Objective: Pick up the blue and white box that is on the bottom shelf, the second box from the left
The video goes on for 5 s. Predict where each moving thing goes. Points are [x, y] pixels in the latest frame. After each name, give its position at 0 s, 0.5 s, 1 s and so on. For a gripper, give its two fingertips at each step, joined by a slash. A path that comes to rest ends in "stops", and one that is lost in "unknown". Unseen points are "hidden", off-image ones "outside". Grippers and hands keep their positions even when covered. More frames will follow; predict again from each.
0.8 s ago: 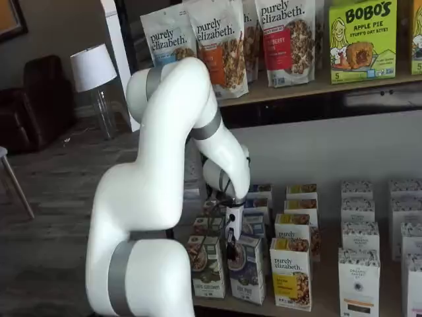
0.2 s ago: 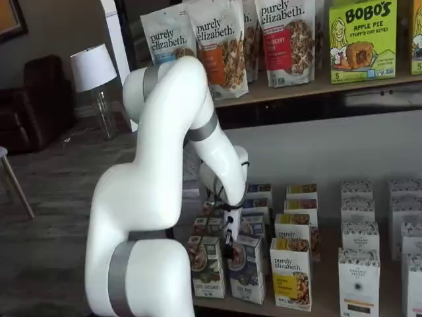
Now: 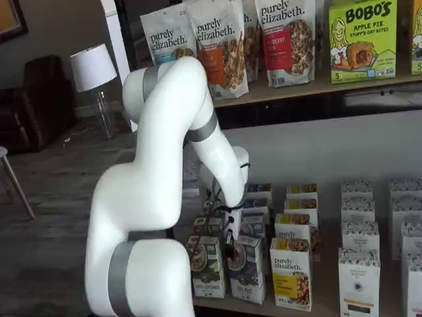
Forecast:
gripper: [229, 254]/[235, 232] [233, 250]/[238, 228] [237, 249]/[242, 226] [240, 250]/[244, 228] [241, 252]/[245, 231] [241, 256]/[245, 235] [240, 255]/[244, 234] [240, 252]/[244, 231] [241, 251]/[245, 229] [242, 251]/[246, 229] [243, 253]/[247, 232]

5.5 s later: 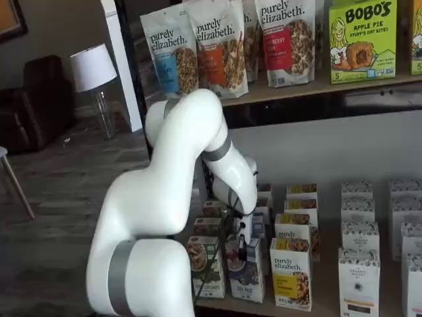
blue and white box: [246, 269] [246, 269] [246, 269] [245, 270] [245, 270] [243, 271] [241, 275] [234, 281] [228, 283] [222, 275] [217, 268]
gripper: [243, 257]/[246, 236] [242, 260]/[246, 239] [242, 259]/[246, 241] [243, 257]/[246, 241] [243, 256]/[245, 244] [241, 257]/[243, 244] [236, 262]/[239, 249] [230, 267]/[233, 253] [224, 267]/[227, 253] [215, 259]/[219, 245] [211, 250]/[215, 237]

